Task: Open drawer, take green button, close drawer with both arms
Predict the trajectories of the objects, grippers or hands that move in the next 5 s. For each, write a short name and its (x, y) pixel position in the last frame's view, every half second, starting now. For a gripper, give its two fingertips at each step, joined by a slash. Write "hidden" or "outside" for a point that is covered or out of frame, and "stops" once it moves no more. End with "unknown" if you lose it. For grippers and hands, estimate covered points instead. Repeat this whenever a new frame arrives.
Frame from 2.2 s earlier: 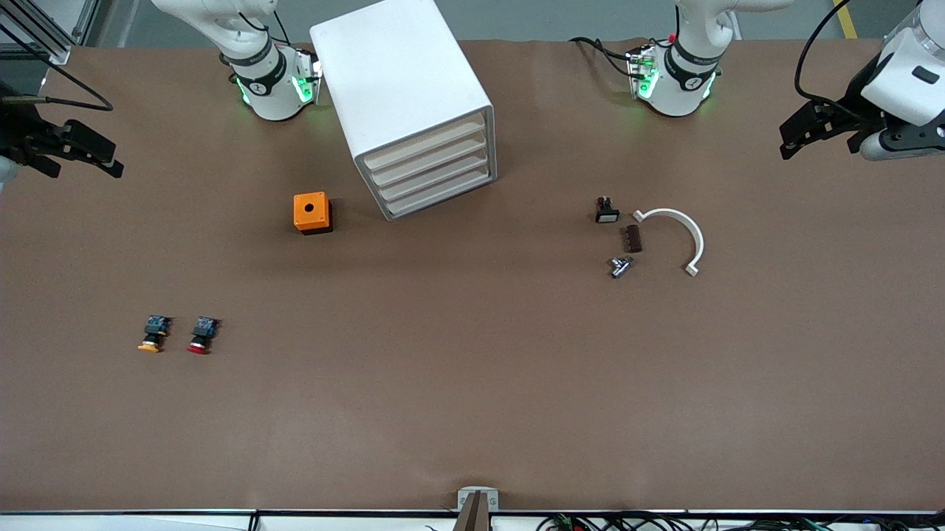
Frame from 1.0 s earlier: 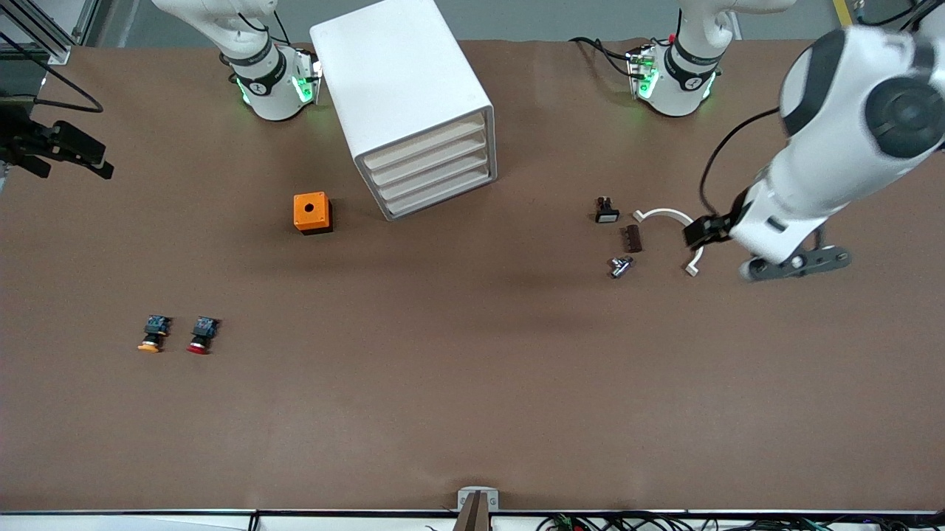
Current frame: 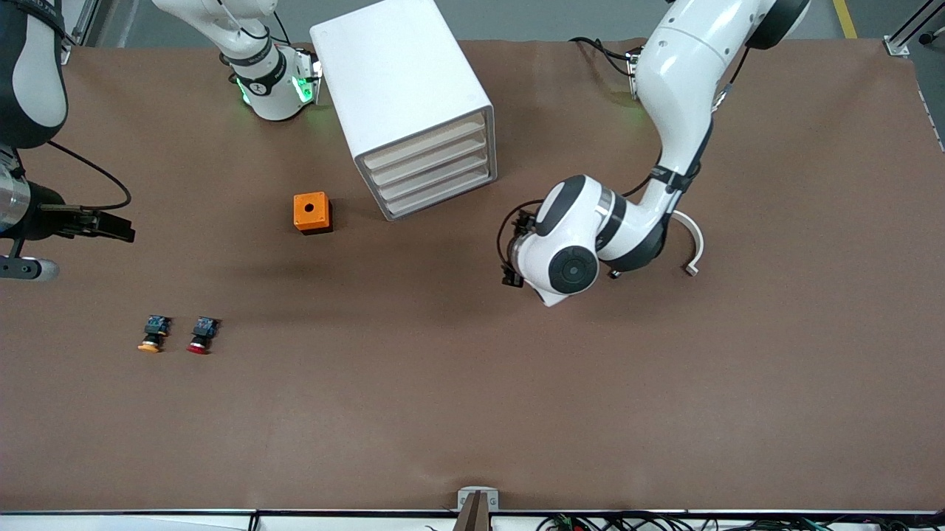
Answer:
white drawer: (419, 146) (419, 146) (419, 146) (419, 146) (423, 152) (447, 197) (450, 205) stops
green button: hidden hidden hidden hidden hidden (458, 211) (461, 220) (462, 226) stops
robot's left gripper: (507, 267)/(517, 227) (461, 231)/(455, 198) (447, 201)/(441, 186) (441, 182)/(436, 171) (441, 182)/(439, 178) (474, 240)/(473, 236) (477, 255)/(473, 240) (526, 288)/(517, 255) (589, 307)/(581, 267) (600, 310)/(608, 264) (593, 298)/(625, 264)
robot's right gripper: (76, 233)/(131, 236) (106, 231)/(157, 240) (133, 226)/(180, 240) (141, 224)/(188, 241) (167, 226)/(212, 245) (243, 236)/(283, 260) (348, 229)/(382, 258) (400, 213)/(428, 245) (446, 212)/(468, 243) (451, 216)/(472, 246) (457, 225)/(469, 242)

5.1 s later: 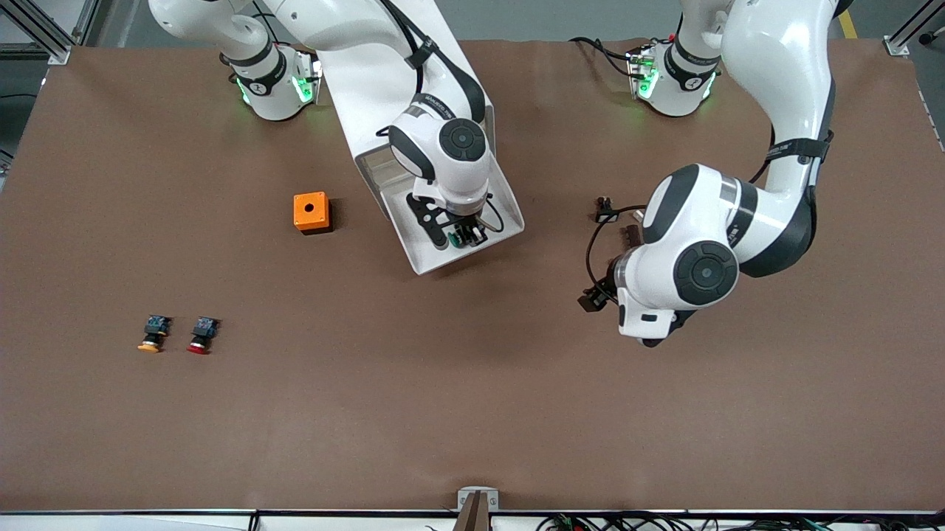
white drawer: (452, 209) (452, 209) (452, 209) (452, 209) (438, 183) (421, 150) stops
green button: (464, 232) (460, 228) (363, 266) (244, 315) (237, 330) (233, 329) (229, 326) (231, 330) (233, 333) stops
robot's left gripper: (587, 293)/(623, 263) (546, 276)/(586, 257) (494, 270)/(534, 259) (471, 270)/(509, 259) (450, 239)/(485, 225) (430, 200)/(463, 184) (428, 198)/(460, 179) (501, 256)/(537, 231) (633, 268)/(676, 243) (761, 222)/(816, 205) (798, 182)/(859, 171)
robot's right gripper: (459, 226)/(468, 240) (456, 221)/(467, 236) (365, 251)/(382, 262) (230, 317)/(250, 322) (224, 335)/(242, 337) (225, 330)/(242, 332) (222, 327)/(238, 330) (223, 330)/(239, 333) (224, 333)/(240, 336) (224, 336)/(242, 339) (204, 336)/(242, 342)

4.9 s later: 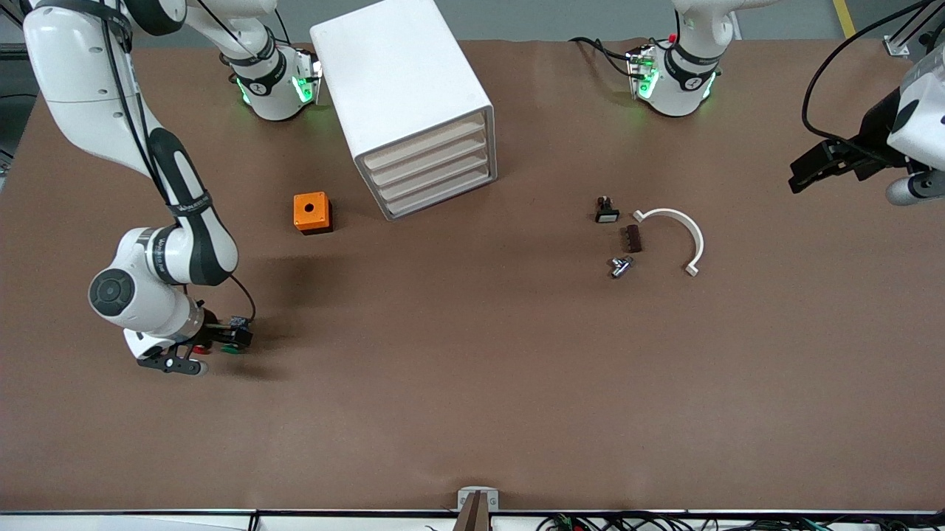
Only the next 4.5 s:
robot's left gripper: (794, 189)/(854, 176) (795, 163)/(858, 155) (792, 160)/(854, 153) (793, 152)/(855, 144) (795, 145)/(858, 138) (793, 145)/(856, 138) (791, 146)/(853, 139) (783, 146)/(846, 140) (775, 149)/(837, 144) (779, 160)/(842, 154)
robot's right gripper: (209, 336)/(245, 342) (163, 320)/(207, 325) (91, 274)/(144, 276) (41, 257)/(100, 257) (41, 251)/(101, 251) (35, 242)/(95, 242) (46, 230)/(103, 229) (38, 205)/(97, 202) (51, 192)/(109, 189) (50, 188)/(109, 186)

